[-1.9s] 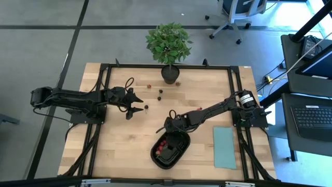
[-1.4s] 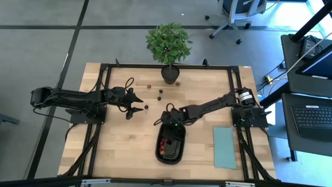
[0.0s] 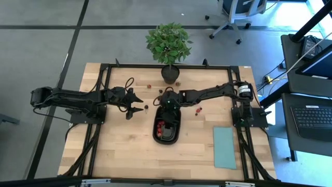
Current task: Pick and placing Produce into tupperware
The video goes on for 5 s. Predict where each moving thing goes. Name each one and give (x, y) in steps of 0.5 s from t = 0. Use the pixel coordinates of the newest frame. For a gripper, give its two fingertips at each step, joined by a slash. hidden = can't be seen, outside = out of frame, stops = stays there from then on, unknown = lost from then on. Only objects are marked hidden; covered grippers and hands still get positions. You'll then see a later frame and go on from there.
robot's right gripper: (162, 111)/(163, 107) (160, 110)/(161, 107) (182, 108)/(184, 105) (193, 108)/(195, 105) (195, 109)/(196, 106) (194, 109)/(196, 104) (197, 112)/(197, 102) (198, 112)/(197, 103) (199, 115)/(198, 107) (199, 116)/(198, 109) (199, 116)/(198, 110)

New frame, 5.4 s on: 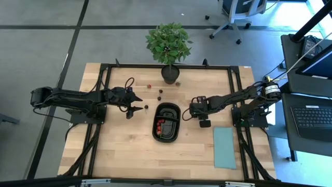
red strawberry: hidden hidden (169, 109) (163, 124) hidden hidden hidden (173, 129) stops
robot's right gripper: (199, 115)/(198, 111) (198, 112)/(198, 109) (169, 111)/(169, 108) (163, 125)/(163, 122) (165, 130)/(165, 126) (167, 129)/(167, 126) (168, 130)/(167, 125) (171, 126)/(170, 121) (191, 116)/(192, 112) (193, 116)/(195, 113) (194, 116)/(196, 112)

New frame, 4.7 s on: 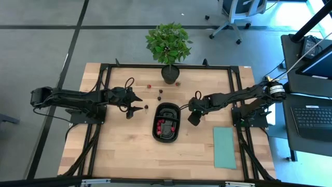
robot's right gripper: (193, 115)/(195, 112) (195, 116)/(197, 113) (195, 117)/(197, 115) (194, 117)/(195, 115) (179, 111)/(180, 109) (171, 111)/(171, 109) (171, 112)/(172, 110) (171, 112)/(172, 110) (171, 111)/(172, 108) (192, 111)/(193, 108) (200, 108)/(202, 106)

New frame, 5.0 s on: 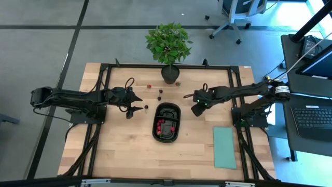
robot's right gripper: (200, 108)/(202, 106) (198, 108)/(201, 106) (198, 108)/(201, 106) (197, 109)/(202, 105) (199, 109)/(203, 106) (199, 110)/(203, 107) (199, 111)/(203, 108) (200, 110)/(202, 109) (188, 105)/(189, 104) (173, 107)/(173, 106) (173, 111)/(174, 109)

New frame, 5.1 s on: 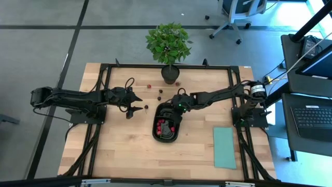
robot's right gripper: (173, 111)/(174, 109) (172, 113)/(174, 108) (177, 112)/(179, 106) (189, 107)/(192, 102) stops

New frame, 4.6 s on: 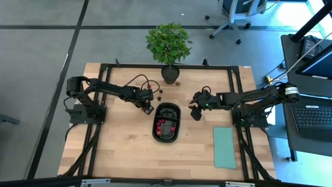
robot's left gripper: (144, 105)/(147, 108) (143, 106)/(146, 108) (150, 105)/(152, 108) (163, 104)/(163, 108) (166, 107)/(166, 111) (166, 107)/(167, 111) (163, 102)/(164, 107) (152, 90)/(154, 94) (146, 94)/(147, 98) stops
robot's right gripper: (189, 107)/(192, 102) (189, 107)/(192, 102) (189, 107)/(192, 102) (189, 107)/(192, 102) (189, 107)/(192, 102) (189, 107)/(192, 102) (189, 107)/(192, 102) (185, 105)/(188, 100) (179, 89)/(184, 86) (177, 87)/(182, 84) (178, 86)/(183, 82)

